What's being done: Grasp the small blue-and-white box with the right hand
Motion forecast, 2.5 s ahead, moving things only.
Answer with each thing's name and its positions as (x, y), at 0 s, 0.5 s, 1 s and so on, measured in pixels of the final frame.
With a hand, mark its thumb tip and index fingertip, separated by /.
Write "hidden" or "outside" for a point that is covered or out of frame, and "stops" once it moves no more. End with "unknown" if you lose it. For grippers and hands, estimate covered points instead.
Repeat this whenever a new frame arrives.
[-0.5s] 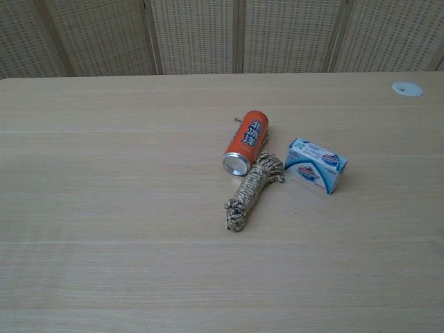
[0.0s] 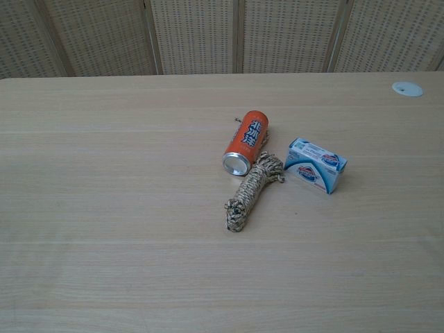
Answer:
blue-and-white box: (316, 165) (316, 165) (316, 165) (316, 165) (317, 153) (321, 42)
robot hand: outside (385, 182)/(376, 101) (316, 191)/(314, 129) (309, 179)/(307, 146) (309, 159)/(318, 137) (313, 51)/(325, 21)

